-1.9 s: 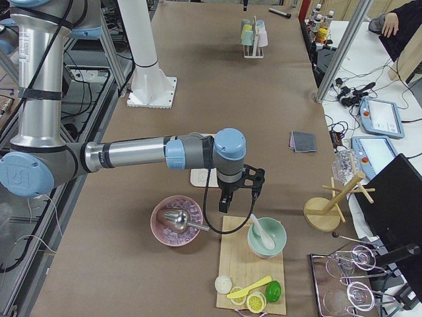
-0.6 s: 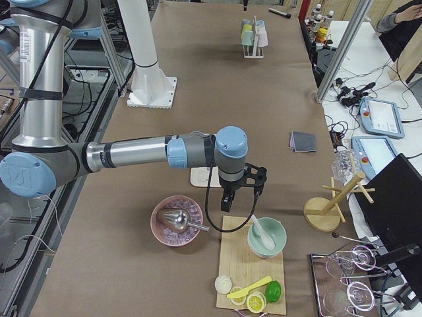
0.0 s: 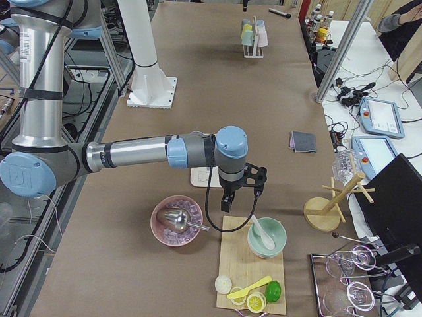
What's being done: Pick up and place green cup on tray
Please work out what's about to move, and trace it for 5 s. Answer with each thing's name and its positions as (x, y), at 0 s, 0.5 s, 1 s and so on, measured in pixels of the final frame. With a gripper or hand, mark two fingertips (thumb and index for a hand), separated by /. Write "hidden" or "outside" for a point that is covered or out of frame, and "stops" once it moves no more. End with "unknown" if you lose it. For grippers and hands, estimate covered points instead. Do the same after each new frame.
robot's left gripper: (244, 8)/(244, 13) (246, 6)/(245, 12) (246, 6)/(245, 13) (247, 6)/(246, 13) (246, 4)/(243, 11) (244, 14)/(238, 20) (252, 11)/(241, 19) (256, 13)/(243, 20) (256, 17)/(244, 23) (257, 19)/(248, 20) (252, 30)/(246, 27)
robot's right gripper: (234, 186)/(229, 208) (235, 188)/(229, 210) (236, 189)/(230, 211) (236, 188)/(230, 211) (236, 188)/(230, 211) (235, 188)/(229, 211) (237, 182)/(232, 203) (236, 177)/(228, 197) (227, 162)/(220, 180) (210, 172)/(207, 189) (207, 178)/(205, 195)

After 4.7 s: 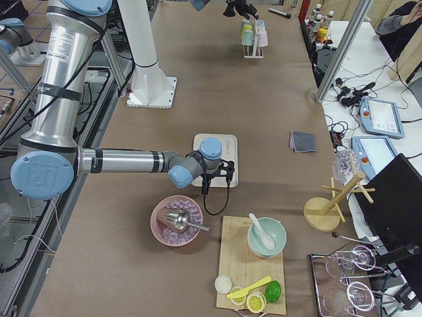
cream rectangular tray: (215, 160) (215, 160) (215, 160) (215, 160) (215, 160) (217, 160) (221, 158) (225, 156) (236, 146) (247, 137) (254, 114)
robot's left gripper: (256, 23)/(248, 22) (249, 34)/(243, 30) (245, 37)/(240, 33) (241, 38)/(236, 32) (238, 38)/(233, 31) (241, 36)/(235, 30) (242, 40)/(237, 34) (243, 42)/(237, 35) (245, 42)/(239, 36) (249, 40)/(243, 34) (252, 41)/(245, 35)
robot's right gripper: (207, 176)/(205, 193) (208, 179)/(206, 196) (210, 183)/(209, 196) (212, 185)/(211, 195) (216, 183)/(216, 191) (216, 185)/(216, 190) (216, 188)/(216, 189) (223, 181)/(223, 182) (239, 170)/(239, 171) (252, 153)/(252, 154) (259, 135)/(259, 136)

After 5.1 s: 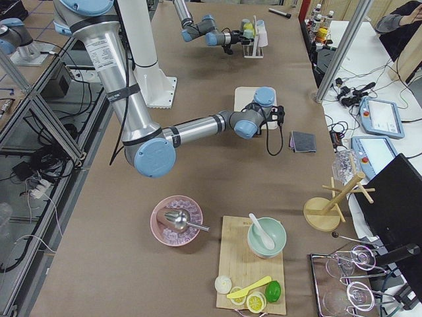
green cup: (247, 36) (248, 35) (248, 34) (249, 32) (251, 27) (251, 25) (252, 23) (251, 27) (251, 35) (255, 45) (259, 55)
cream rectangular tray: (256, 108) (251, 102) (246, 97) (241, 93) stops
robot's left gripper: (252, 41)/(245, 35) (253, 40)/(247, 35) (253, 39)/(248, 34) (254, 36)/(250, 30) (256, 31)/(251, 25) (256, 26)/(252, 20) (256, 24)/(252, 19) (257, 25)/(252, 27) (256, 33)/(250, 41) (261, 47)/(255, 57) (263, 57)/(258, 65)
robot's right gripper: (258, 131)/(258, 131) (248, 119)/(248, 119) (244, 114)/(244, 114) (244, 111)/(244, 112) (241, 111)/(241, 111) (241, 111)/(241, 112) (244, 102)/(243, 114) (254, 99)/(253, 115) (259, 113)/(255, 130) (256, 136)/(252, 155) (242, 160)/(240, 180)

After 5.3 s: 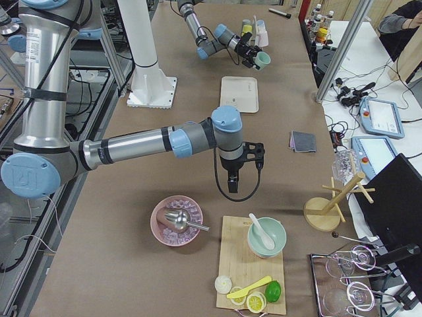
green cup: (261, 60) (255, 68) (249, 75) (244, 83) (242, 84) stops
robot's left gripper: (265, 63)/(259, 70) (254, 76)/(247, 82) (246, 85)/(240, 91) (246, 85)/(242, 92) (245, 86)/(241, 93) stops
robot's right gripper: (236, 173)/(235, 194) (218, 196)/(214, 219) (213, 199)/(209, 222) (222, 196)/(218, 219) (224, 196)/(220, 220) (225, 199)/(220, 221) stops

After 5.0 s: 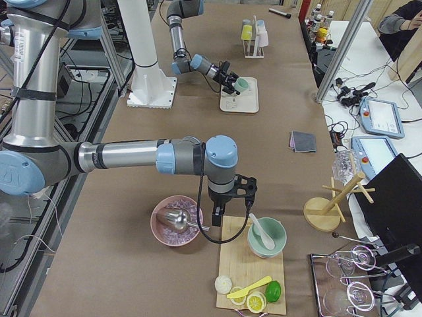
person's hand: (419, 16)/(421, 15) (419, 16)/(421, 15) (419, 16)/(421, 15) (419, 16)/(421, 15) (419, 14)/(421, 12) stops
robot's left gripper: (243, 87)/(239, 94) (243, 86)/(240, 94) (244, 83)/(241, 93) (244, 81)/(240, 93) (244, 77)/(240, 89) (243, 68)/(238, 80) (254, 49)/(248, 58) (264, 31)/(257, 39) (264, 7)/(260, 15) outside/(247, 2) outside

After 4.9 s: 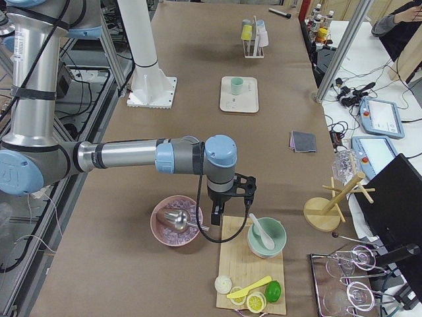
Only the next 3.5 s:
person's hand: (417, 9)/(421, 7) (418, 14)/(421, 12) (419, 17)/(421, 16) stops

